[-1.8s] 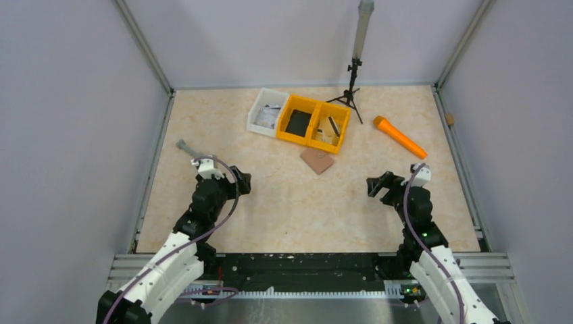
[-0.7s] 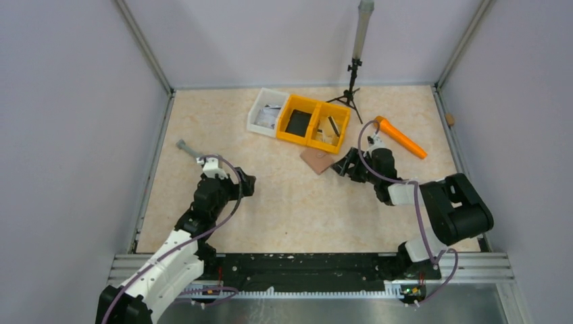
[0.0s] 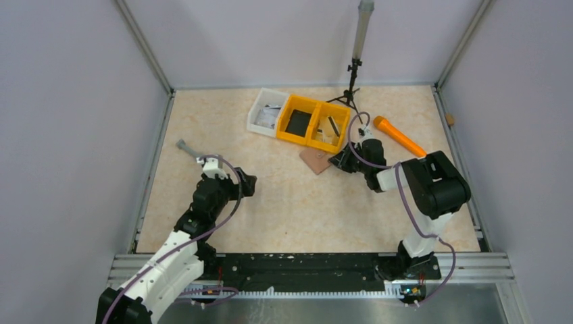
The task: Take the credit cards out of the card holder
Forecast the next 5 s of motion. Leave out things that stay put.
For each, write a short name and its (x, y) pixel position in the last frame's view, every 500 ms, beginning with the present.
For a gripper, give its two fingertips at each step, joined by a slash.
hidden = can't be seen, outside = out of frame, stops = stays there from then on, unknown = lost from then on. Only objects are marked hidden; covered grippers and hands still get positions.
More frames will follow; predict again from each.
brown leather card holder: (317, 160) (321, 167) (327, 167) (317, 160) (304, 158) (296, 161) (293, 169) (293, 177) (294, 182) stops
robot's left gripper: (233, 180)/(255, 177) (259, 187)/(275, 186) (275, 186)/(284, 183) (289, 184)/(292, 176) (298, 168)/(294, 155) (288, 157)/(285, 153) (287, 162)/(287, 160) (286, 174)/(288, 172) (290, 177)/(292, 176) stops
robot's right gripper: (329, 160)/(331, 161) (330, 165)/(330, 165) (334, 160)/(334, 160) (328, 152)/(328, 152) (310, 149)/(310, 149) (314, 155)/(314, 155) (311, 169)/(315, 168) (311, 179)/(323, 169) (298, 185)/(308, 175) (298, 182)/(304, 176) (307, 173)/(307, 173)

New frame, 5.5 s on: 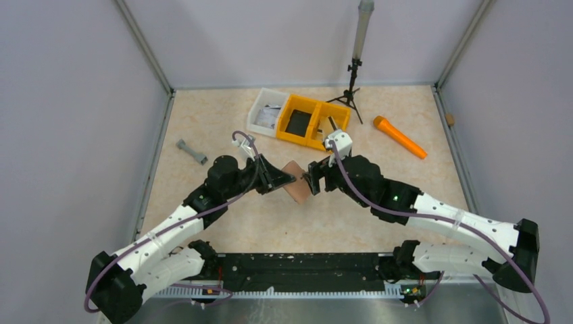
robot's right gripper: (305, 174)/(325, 161) (298, 179)/(312, 168) (299, 181)/(310, 172) (300, 183)/(312, 173) (304, 180)/(308, 177) (311, 174)/(315, 172) (316, 171)/(330, 168) (327, 176)/(335, 178) (330, 172)/(333, 173) (316, 176)/(319, 173) (319, 165)/(319, 164)

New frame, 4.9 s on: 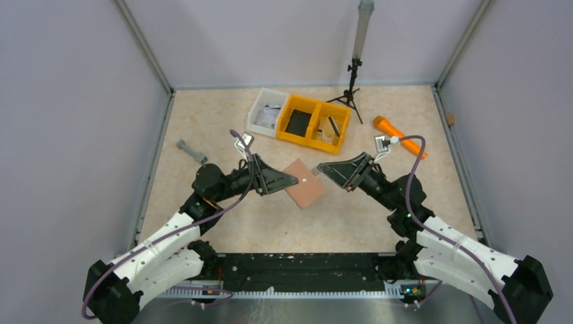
brown leather card holder: (304, 183) (302, 185) (306, 191) (311, 187) (308, 173) (301, 164) (293, 161) (290, 160) (295, 158) (300, 157) (300, 166)
robot's left gripper: (297, 180)/(297, 179) (296, 180)/(296, 180) (289, 190)/(297, 187) (284, 201)/(292, 202) (287, 195)/(290, 195) (291, 188)/(288, 186) (292, 178)/(285, 174) (294, 170)/(286, 167) (295, 160)/(283, 160) (292, 165)/(287, 165) (292, 172)/(292, 172)
robot's right gripper: (320, 165)/(320, 165) (318, 164)/(318, 164) (320, 168)/(320, 168) (322, 166)/(322, 166) (322, 144)/(322, 144) (314, 137)/(314, 137) (301, 130)/(301, 130) (302, 124)/(302, 124) (305, 123)/(305, 123) (308, 128)/(308, 128) (307, 137)/(307, 137)

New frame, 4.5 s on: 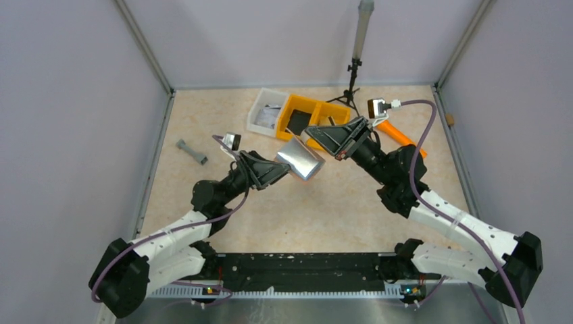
brown leather card holder: (300, 157) (301, 166) (302, 187) (305, 205) (308, 211) (307, 212) (306, 213) (307, 214) (308, 214) (308, 216) (308, 219)
robot's left gripper: (293, 165)/(289, 165) (292, 173)/(292, 173) (292, 198)/(292, 198) (296, 211)/(296, 211) (294, 214)/(294, 214) stops
robot's right gripper: (308, 129)/(308, 129) (308, 139)/(308, 139) (305, 188)/(318, 181) (312, 214)/(328, 206) (322, 211)/(340, 203) (302, 218)/(319, 209) (298, 219)/(312, 213) (298, 220)/(310, 215) (307, 216)/(324, 210) (313, 210)/(331, 204) (296, 220)/(313, 212)

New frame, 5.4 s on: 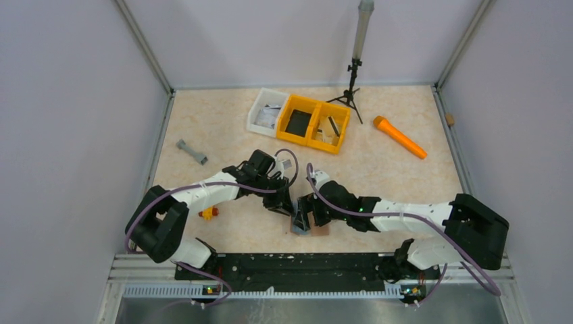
robot's left gripper: (293, 215)/(295, 214) (293, 214)/(295, 214) (284, 216)/(286, 216) (279, 221)/(281, 221) (279, 228)/(288, 226) (290, 230)/(298, 227) (298, 228)/(303, 226) (301, 224)/(301, 224) (295, 221)/(295, 221) stops
robot's right gripper: (295, 222)/(312, 214) (300, 221)/(316, 214) (298, 225)/(319, 216) (305, 219)/(312, 216) (318, 221)/(321, 221) (318, 222)/(320, 222) (317, 224)/(319, 223) (311, 224)/(322, 222) (317, 223)/(339, 218) (302, 216)/(324, 208) (299, 221)/(320, 212)

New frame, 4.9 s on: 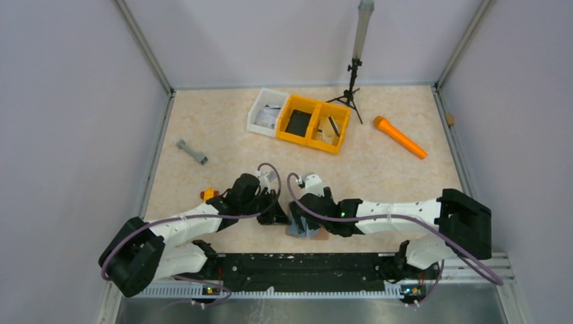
robot's right gripper: (298, 220)/(319, 211) (308, 226)/(329, 218) (301, 216)/(321, 207) (289, 223)/(305, 215) (291, 229)/(309, 220) (304, 230)/(319, 224) (286, 232)/(305, 219) (298, 226)/(311, 219) (307, 225)/(314, 222) (309, 226)/(311, 225) (306, 226)/(306, 226)

